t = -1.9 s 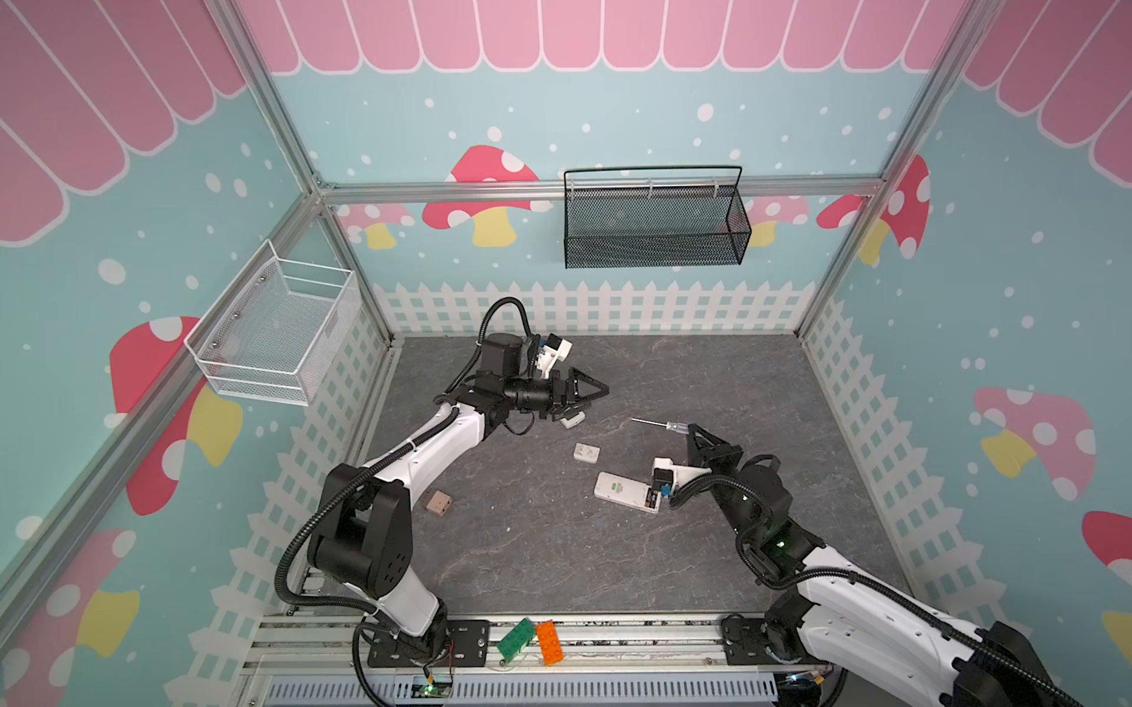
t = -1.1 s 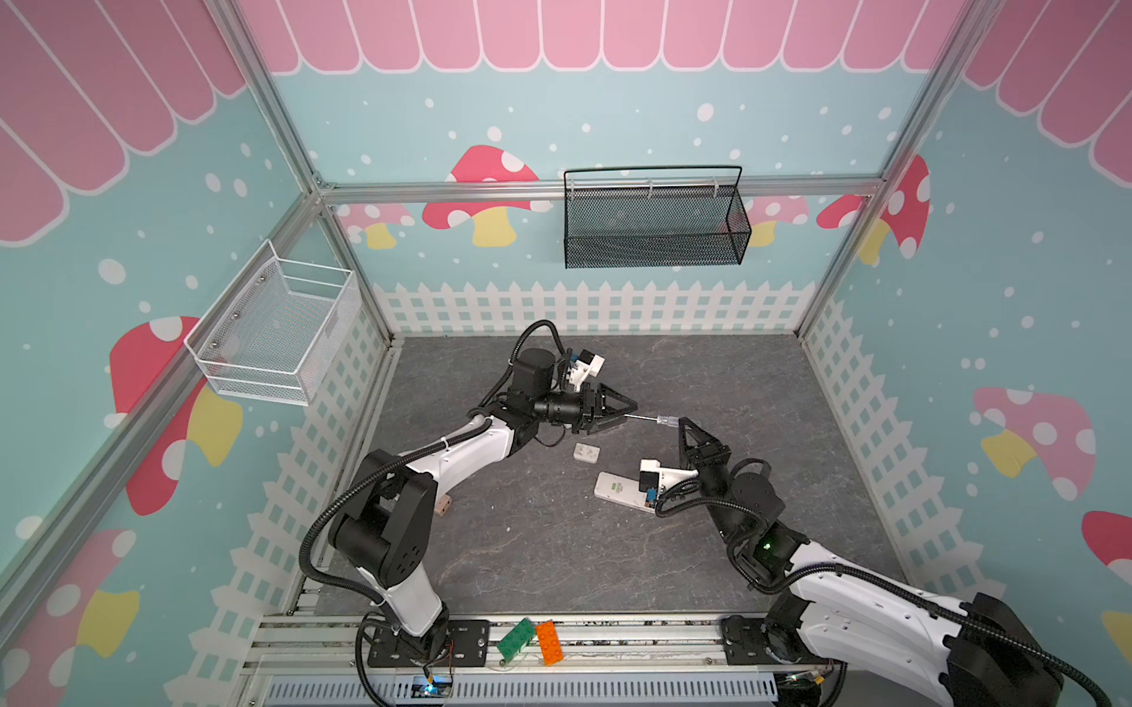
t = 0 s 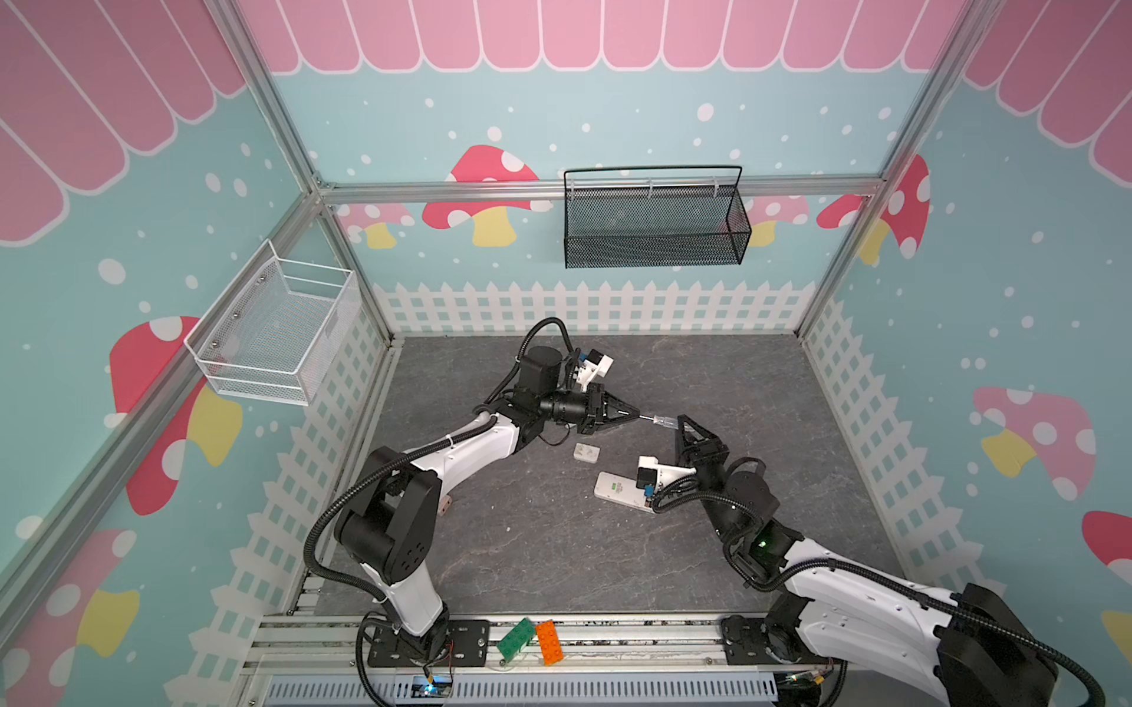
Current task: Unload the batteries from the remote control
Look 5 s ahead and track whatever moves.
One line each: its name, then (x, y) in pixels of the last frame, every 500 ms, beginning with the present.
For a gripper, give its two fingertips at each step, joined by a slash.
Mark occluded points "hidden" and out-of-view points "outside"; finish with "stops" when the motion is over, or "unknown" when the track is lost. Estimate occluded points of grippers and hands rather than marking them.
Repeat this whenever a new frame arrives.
clear-handled screwdriver: (651, 419) (637, 405) (610, 401) (607, 398) (610, 395) (615, 400) (622, 403) (629, 405) (648, 414) (683, 434) (712, 453)
robot's left gripper: (636, 415)/(637, 414) (612, 399)/(613, 398) (585, 398)/(585, 398) (580, 395)/(580, 394) (586, 394)/(586, 394) (595, 401)/(595, 401) (601, 403)/(601, 403) (601, 403)/(601, 403) (587, 388)/(595, 388) (588, 388)/(607, 411) (614, 452)/(610, 495)
robot's right gripper: (679, 427)/(682, 416) (683, 436)/(703, 411) (656, 408)/(698, 379) (635, 396)/(668, 389) (634, 391)/(641, 395) (625, 393)/(626, 397) (616, 402)/(615, 404) (615, 403)/(614, 404) (660, 399)/(660, 398) (696, 409)/(700, 406) (712, 460)/(718, 455)

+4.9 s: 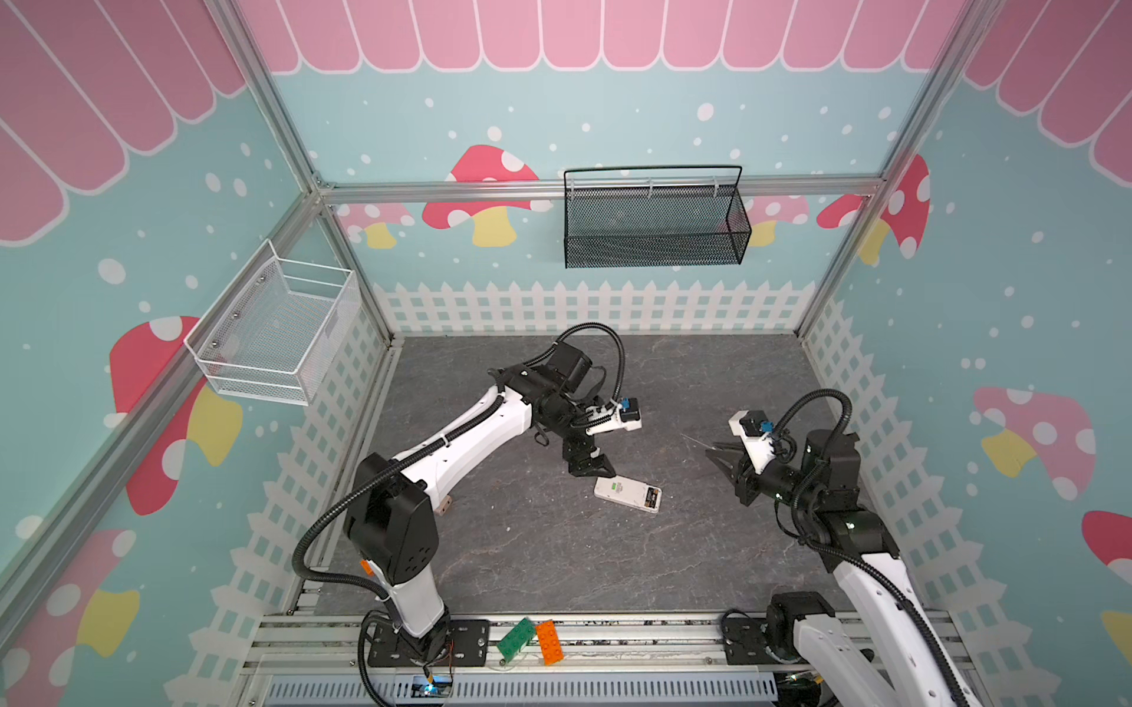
clear-handled screwdriver: (709, 449) (718, 461) (721, 460) (720, 460) (700, 480) (670, 506) (646, 513) stops
white remote with open battery compartment: (628, 493) (628, 493) (628, 493) (628, 495) (600, 502) (587, 504) stops
small dark battery: (651, 498) (651, 498) (651, 499) (649, 500) (621, 506) (608, 506) stops
robot's left gripper: (610, 432)/(612, 474) (624, 476)/(612, 517) (631, 476)/(618, 515) (623, 479)/(616, 504) (594, 488)/(589, 509) (581, 486)/(578, 517) stops
robot's right gripper: (708, 451)/(713, 446) (720, 466)/(726, 461) (721, 464)/(727, 459) (719, 465)/(725, 460) (694, 478)/(698, 471) (658, 508)/(660, 500) (643, 518)/(644, 511) (638, 515)/(638, 507) stops

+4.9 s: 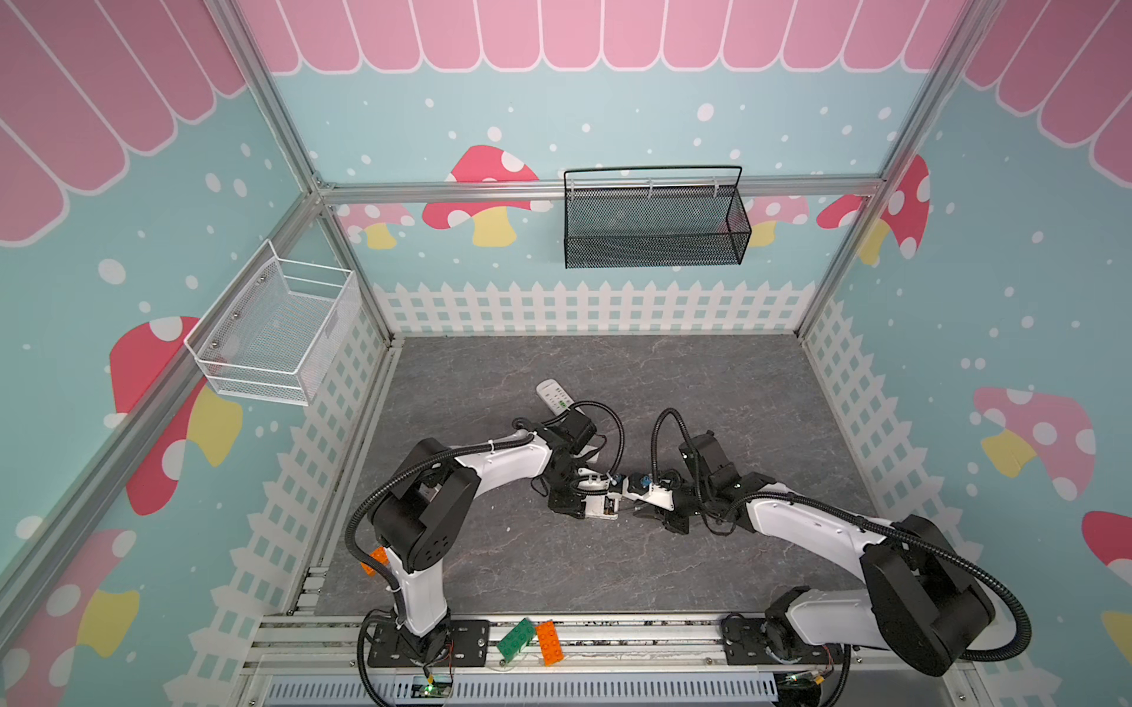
robot's right gripper: (636, 513)/(636, 506) (632, 510)/(632, 502) (629, 512)/(629, 505) (630, 513)/(630, 505) (632, 513)/(632, 506) (630, 514)/(630, 506) (631, 516)/(631, 508) (631, 512)/(631, 505) (630, 497)/(631, 489) (634, 490)/(636, 482) (641, 489)/(642, 482)

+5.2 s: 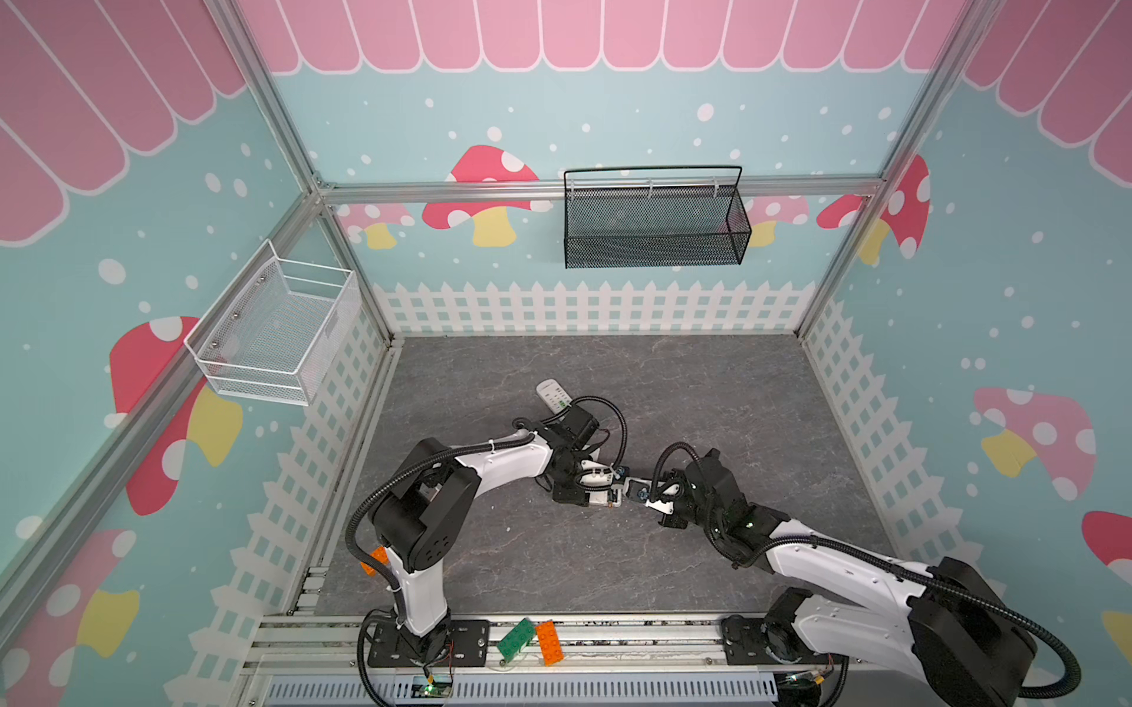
white remote with open battery compartment: (591, 495) (592, 479) (596, 468) (599, 463) (601, 458) (633, 392) (651, 428) (660, 463) (665, 477) stops
small dark battery: (614, 498) (615, 481) hidden hidden hidden (614, 475) (614, 475) hidden hidden (614, 475) (614, 475)
robot's left gripper: (587, 479)/(585, 501) (588, 461)/(587, 483) (592, 448)/(590, 470) (591, 442)/(589, 463) (594, 427)/(593, 448) (622, 373)/(629, 395) (634, 416)/(654, 428) (659, 460)/(681, 468) (653, 471)/(675, 477) (634, 459)/(671, 463) (598, 410)/(638, 411)
robot's right gripper: (642, 487)/(644, 480) (649, 494)/(651, 486) (648, 496)/(650, 488) (647, 497)/(649, 489) (649, 494)/(651, 487) (697, 449)/(703, 444) (740, 447)/(748, 445) (744, 451)/(752, 448) (741, 452)/(749, 449) (728, 456)/(735, 453) (716, 467)/(722, 463)

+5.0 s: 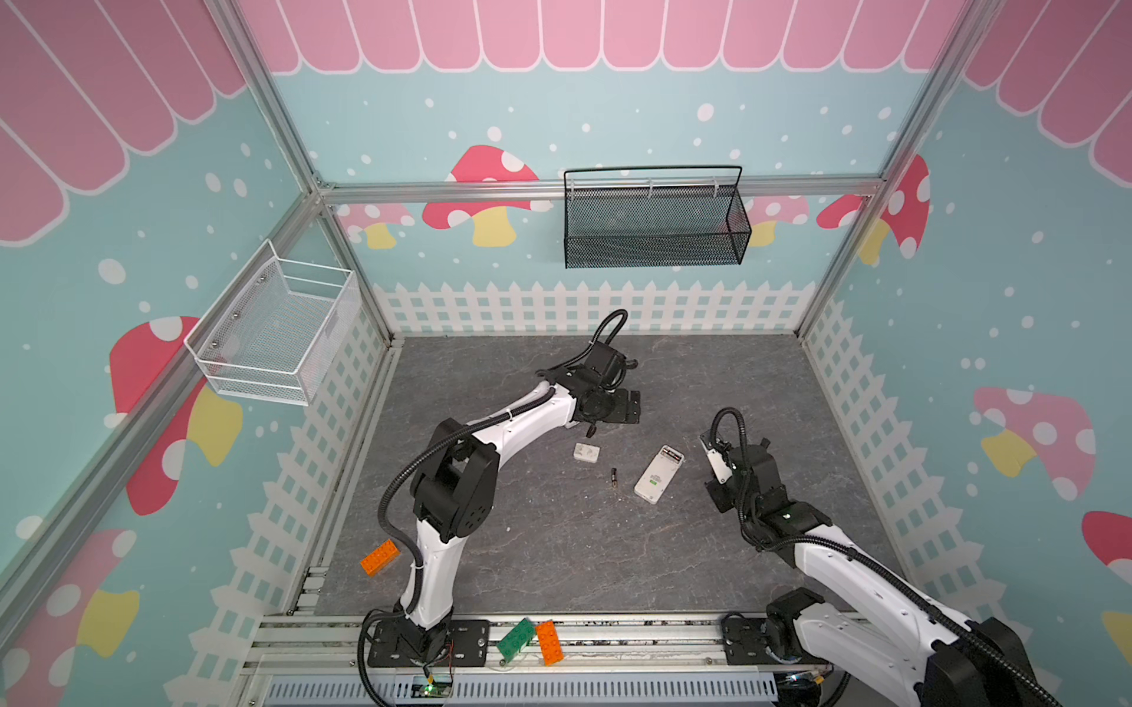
clear-handled screwdriver: hidden (697, 467) (686, 461) (665, 458) (663, 454) (667, 458) (667, 472) (660, 478) (659, 471) stops
robot's left gripper: (598, 410)/(638, 411) (573, 387)/(613, 388) (567, 387)/(606, 387) (585, 385)/(612, 400) (604, 404)/(609, 437) (620, 447)/(612, 483) (627, 459)/(616, 494) (629, 461)/(620, 490) stops
robot's right gripper: (716, 467)/(722, 463) (700, 471)/(706, 468) (686, 465)/(691, 461) (664, 462)/(668, 457) (658, 457)/(662, 451) (664, 457)/(669, 454) (661, 474)/(666, 475) (655, 481)/(660, 483) (653, 475)/(657, 477) stops

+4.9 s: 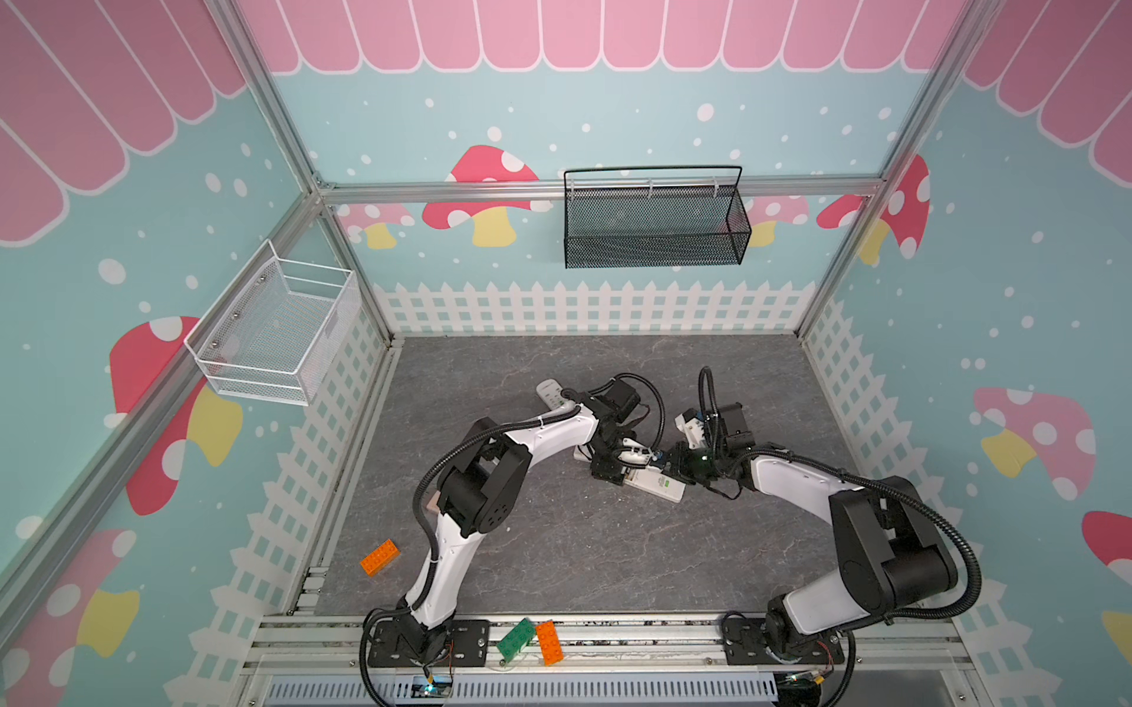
robot's left gripper: (628, 456)/(620, 484) (627, 461)/(620, 485) (625, 464)/(618, 486) (625, 464)/(619, 488) (627, 466)/(623, 491) (626, 468)/(629, 506) (624, 453)/(640, 486) stops

